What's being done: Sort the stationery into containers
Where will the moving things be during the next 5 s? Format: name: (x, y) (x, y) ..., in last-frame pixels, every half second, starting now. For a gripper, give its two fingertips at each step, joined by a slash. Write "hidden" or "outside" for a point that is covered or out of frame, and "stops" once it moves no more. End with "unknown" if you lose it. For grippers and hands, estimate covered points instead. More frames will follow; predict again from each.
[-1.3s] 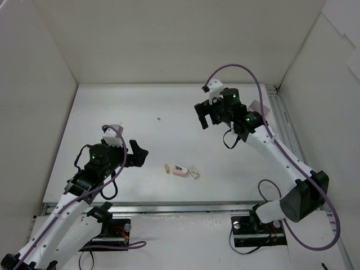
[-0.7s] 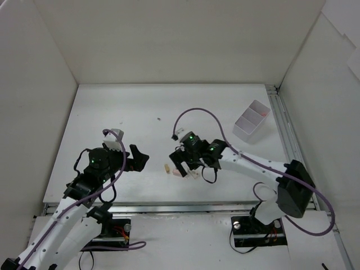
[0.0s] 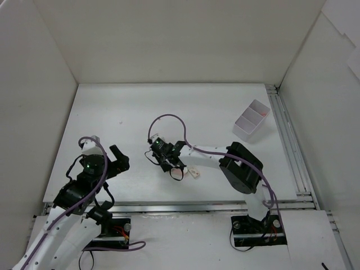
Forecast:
robot's left gripper: (109, 165)/(128, 158) (114, 163)/(133, 158) (123, 152)/(143, 151) (127, 149)/(146, 148) (125, 147)/(144, 146) (123, 152)/(142, 151) (121, 154)/(140, 154) (124, 156)/(143, 156) (124, 156)/(143, 156) (125, 151)/(144, 150) (128, 148)/(147, 148)
robot's right gripper: (165, 169)/(166, 168) (191, 129)/(192, 129) (243, 115)/(244, 114) (251, 115)/(251, 115) (249, 119)/(257, 113) (219, 111)/(236, 103) (194, 163)/(209, 154) (188, 183)/(201, 172) (196, 160)/(200, 158) (228, 123)/(232, 121) (246, 123)/(249, 121)

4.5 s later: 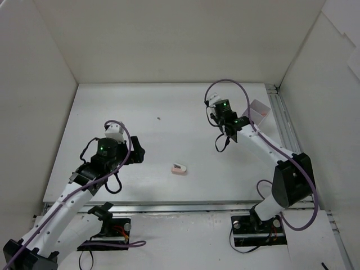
pink and white mini stapler: (179, 169) (179, 169) (179, 169) (179, 169) (179, 169) (179, 169) hidden hidden hidden (244, 127) (244, 126)
robot's right gripper: (227, 124)/(230, 121) (245, 123)/(248, 121) (245, 126)/(248, 124) (237, 128)/(252, 119) (186, 148)/(197, 133) (173, 178)/(179, 163) (181, 165)/(183, 161) (233, 128)/(236, 125) (243, 122)/(247, 119) (239, 124)/(248, 117) (229, 111)/(247, 102)

